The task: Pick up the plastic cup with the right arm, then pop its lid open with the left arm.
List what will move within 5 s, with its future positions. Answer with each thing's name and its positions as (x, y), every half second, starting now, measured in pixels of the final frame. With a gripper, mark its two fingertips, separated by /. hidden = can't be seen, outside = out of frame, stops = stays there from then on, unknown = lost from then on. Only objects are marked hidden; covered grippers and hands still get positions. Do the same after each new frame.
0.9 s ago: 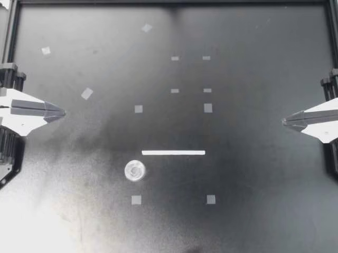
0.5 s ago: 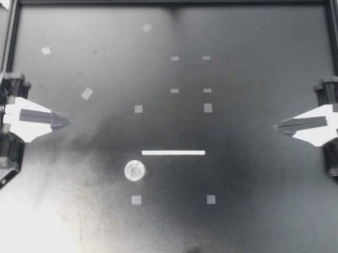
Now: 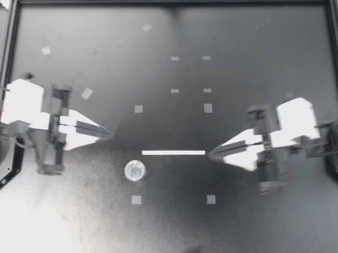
clear plastic cup: (135, 171) (135, 171) (135, 171) (135, 171) (135, 171) (135, 171) (135, 171) (137, 169) (144, 166) (156, 162) (157, 163)
clear round plastic lid: (135, 171) (135, 171) (135, 171) (135, 171) (135, 171) (135, 171) (129, 172) (131, 169) (137, 166) (151, 162) (153, 163)
robot's left gripper: (100, 134)/(100, 134) (108, 158)/(108, 158) (118, 166)/(118, 166) (118, 167)/(118, 167) (118, 167)/(118, 167) (118, 167)/(118, 167) (120, 168)/(120, 168) (119, 168)/(119, 168) (116, 166)/(116, 166) (124, 156)/(124, 156) (130, 164)/(126, 166)
robot's right gripper: (212, 154)/(212, 148) (171, 184)/(170, 155) (157, 180)/(158, 152) (149, 182)/(150, 154) (147, 182)/(149, 155) (143, 182)/(144, 154) (140, 180)/(141, 152) (136, 180)/(137, 154) (140, 171)/(141, 160) (160, 166)/(158, 152) (161, 168)/(159, 154)

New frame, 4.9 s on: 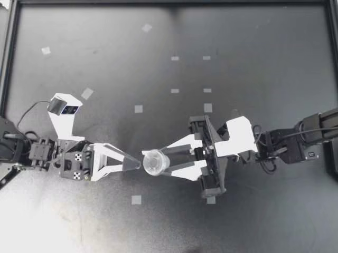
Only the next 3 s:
clear plastic cup: (157, 162) (158, 164) (159, 164) (161, 164) (169, 155) (172, 153) (170, 156)
clear round plastic lid: (153, 163) (155, 165) (142, 182) (102, 243) hidden hidden hidden
robot's left gripper: (129, 164)/(127, 165) (135, 159)/(128, 163) (137, 158)/(128, 162) (136, 157)/(125, 163) (133, 150)/(127, 177) (127, 135)/(124, 170) (128, 136)/(124, 171)
robot's right gripper: (160, 167)/(158, 152) (162, 169)/(159, 154) (160, 167)/(158, 154) (163, 166)/(161, 154) (166, 160)/(163, 146) (174, 160)/(171, 146) (171, 161)/(168, 147)

